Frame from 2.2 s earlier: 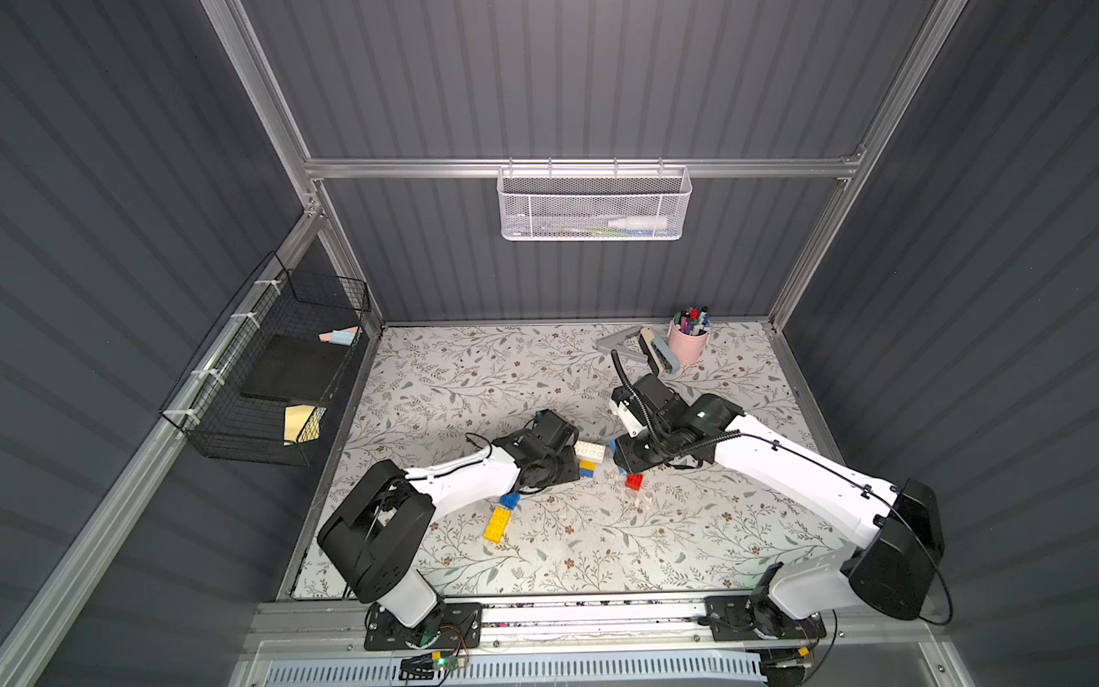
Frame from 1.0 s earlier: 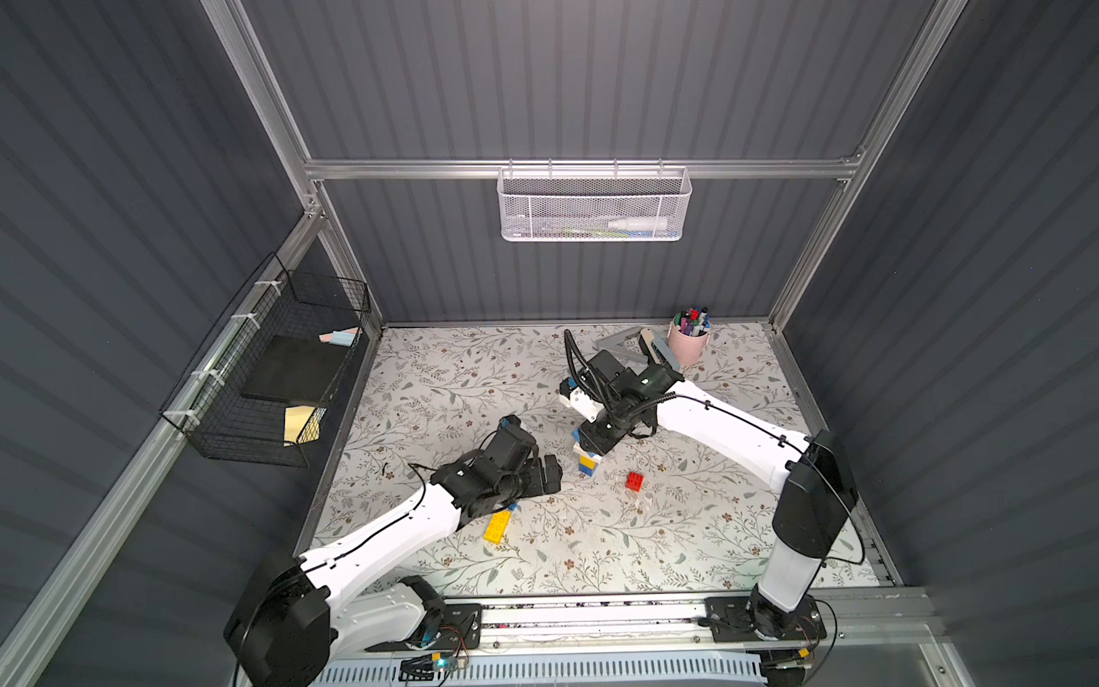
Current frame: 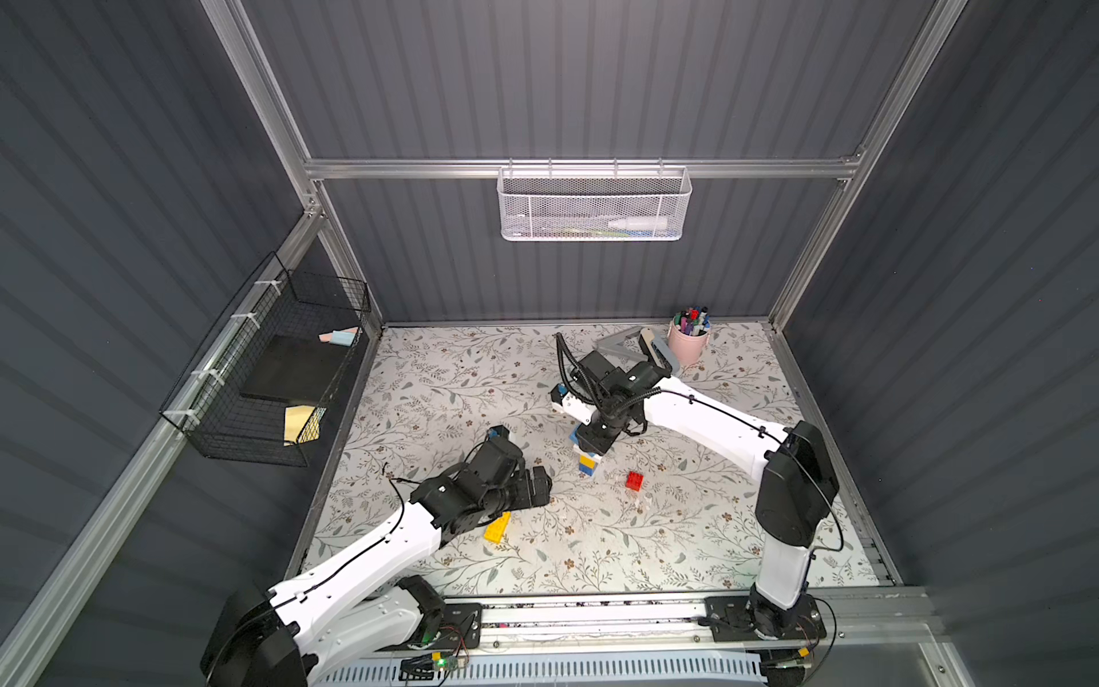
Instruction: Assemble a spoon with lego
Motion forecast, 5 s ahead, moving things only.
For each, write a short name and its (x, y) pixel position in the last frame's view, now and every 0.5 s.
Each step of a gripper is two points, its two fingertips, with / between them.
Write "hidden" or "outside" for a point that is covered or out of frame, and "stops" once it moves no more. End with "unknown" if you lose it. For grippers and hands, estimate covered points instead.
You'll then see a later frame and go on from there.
robot's right gripper: (583, 448)/(591, 438) (584, 449)/(592, 438) (583, 449)/(590, 439) (581, 449)/(588, 439) (580, 449)/(588, 439) (581, 456)/(593, 441) (587, 445)/(610, 421) (637, 479)/(671, 465) (632, 508)/(667, 498) (629, 491)/(660, 482) (630, 480)/(650, 473)

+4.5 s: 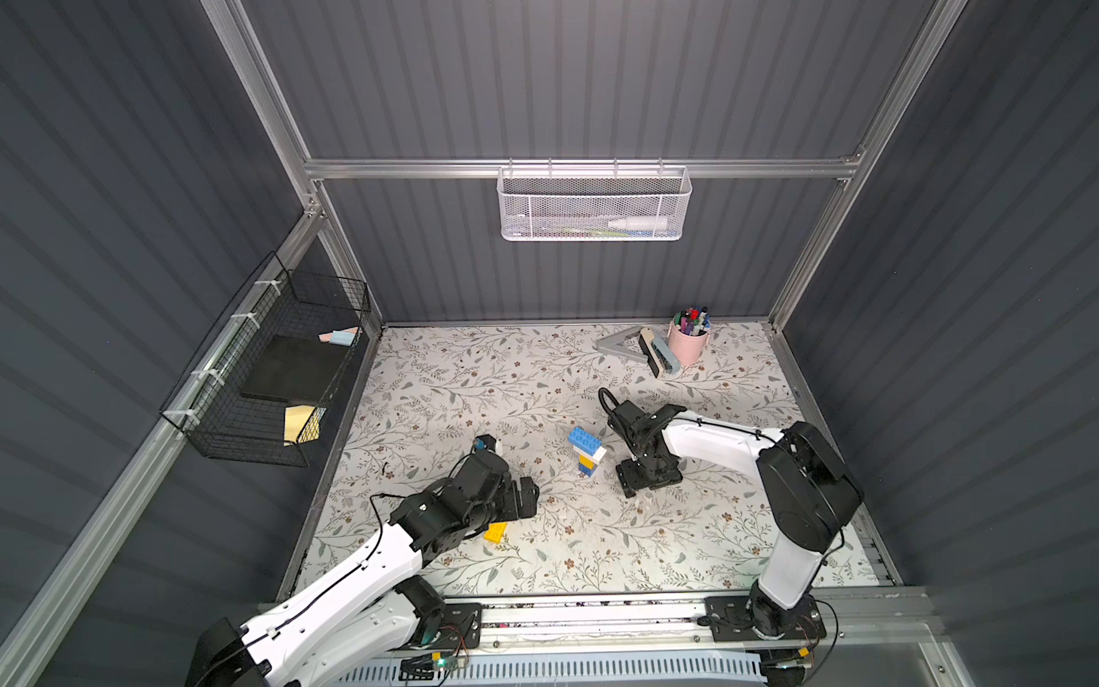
robot's left gripper: (495, 496)/(537, 491) (494, 497)/(537, 491) (494, 497)/(537, 491) (494, 497)/(537, 491) (496, 497)/(539, 492) (521, 472)/(562, 467) (539, 449)/(580, 445) stops
robot's right gripper: (629, 493)/(660, 483) (630, 479)/(651, 473) (629, 481)/(647, 474) (631, 479)/(643, 474) (632, 472)/(645, 467) (625, 468)/(636, 461) (606, 456)/(617, 448) (604, 457)/(614, 449) stops

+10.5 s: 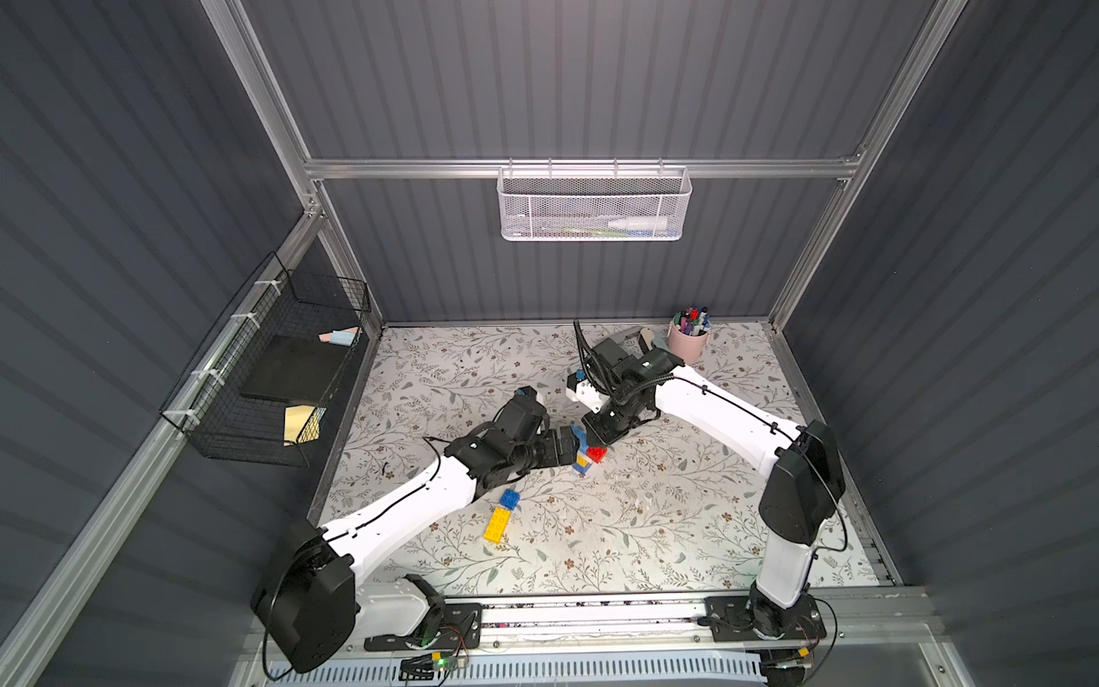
long yellow lego brick: (498, 524) (498, 524) (498, 524) (498, 524) (498, 524) (498, 524) (498, 524) hidden (498, 524) (498, 522) (523, 480)
robot's left gripper: (539, 449)/(579, 443) (531, 451)/(572, 445) (527, 453)/(569, 447) (523, 454)/(565, 448) (485, 477)/(527, 464) (467, 516)/(511, 504) (462, 538)/(507, 529) (463, 535)/(506, 527) (476, 526)/(501, 521) (485, 525)/(500, 521) (511, 485)/(525, 480)
robot's right gripper: (588, 445)/(592, 442) (587, 449)/(591, 447) (587, 450)/(591, 448) (579, 442)/(582, 440) (607, 433)/(611, 430) (607, 455)/(642, 439) (605, 455)/(640, 441) (605, 455)/(640, 441) (608, 458)/(641, 446) (606, 462)/(636, 452) (622, 455)/(657, 449)

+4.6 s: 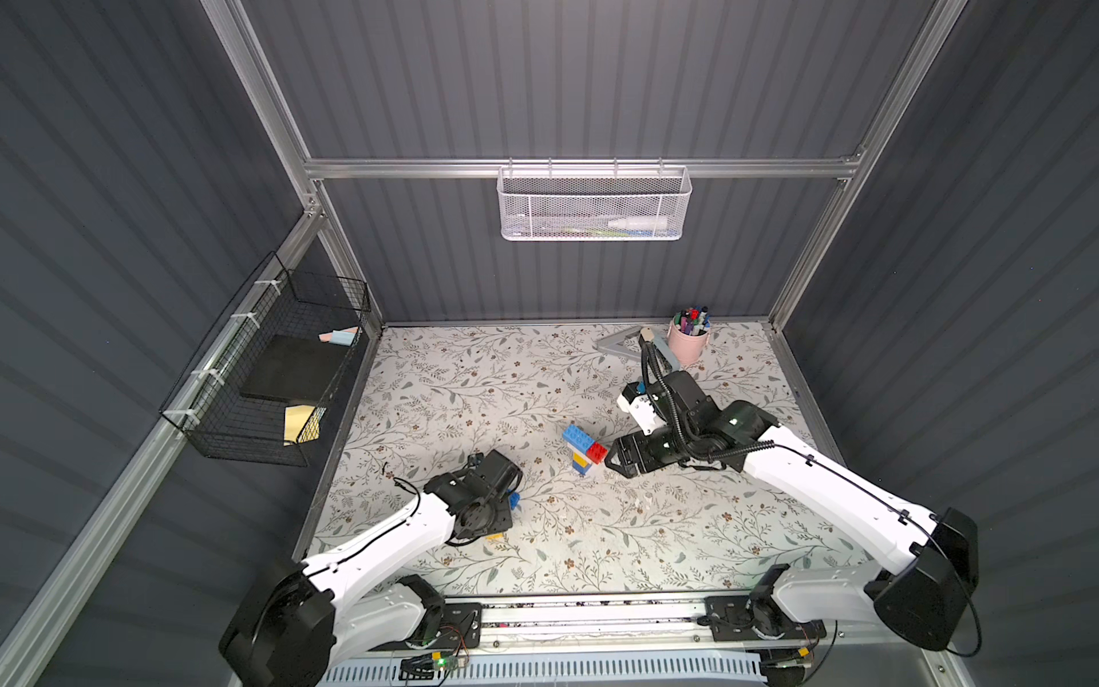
long yellow lego brick: (498, 522) (529, 469) (577, 470) (579, 507) (563, 542) (565, 544) (565, 544) (565, 544) (566, 544) (568, 538) (586, 461)
robot's left gripper: (485, 522)/(501, 519) (521, 471)/(535, 466) (571, 455)/(584, 448) (555, 534)/(570, 529) (552, 541)/(583, 532) (500, 504)/(545, 489) (446, 484)/(496, 470) (445, 491)/(495, 478) (446, 493)/(495, 480) (447, 497)/(496, 485) (461, 505)/(507, 494)
robot's right gripper: (607, 463)/(637, 453) (628, 453)/(663, 449) (649, 452)/(684, 455) (655, 463)/(687, 469) (632, 492)/(666, 489) (596, 550)/(631, 535) (544, 547)/(573, 535) (553, 548)/(576, 538) (556, 547)/(573, 539) (558, 542)/(572, 534) (585, 462)/(596, 451)

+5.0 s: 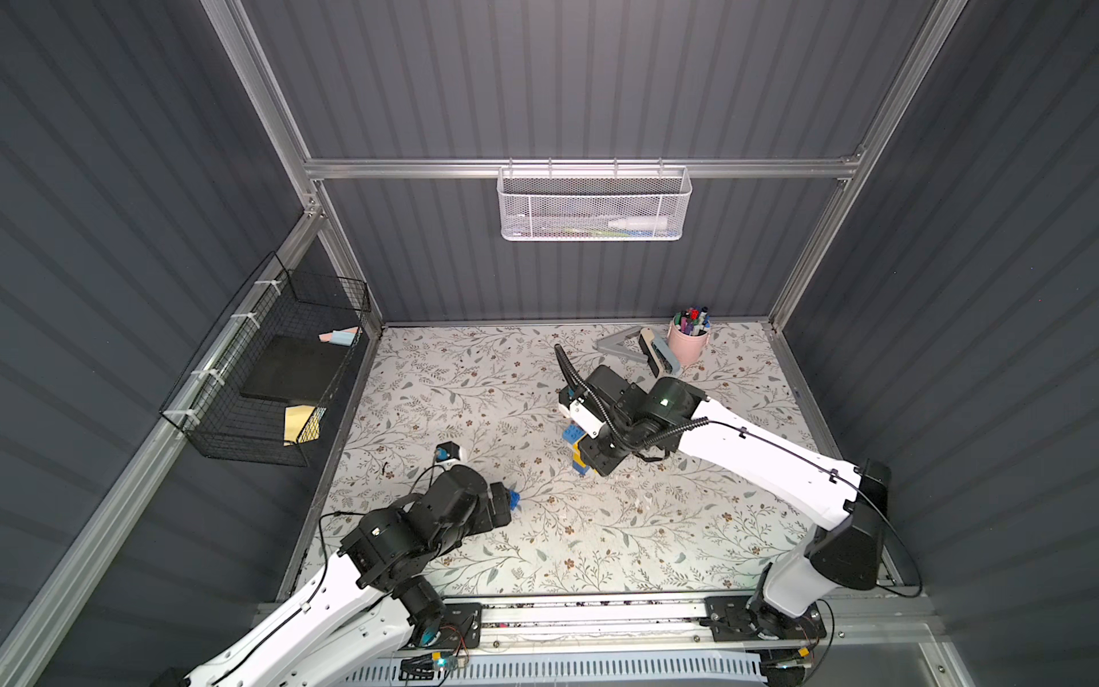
robot's left gripper: (463, 506)/(509, 495) (486, 508)/(531, 504) stops

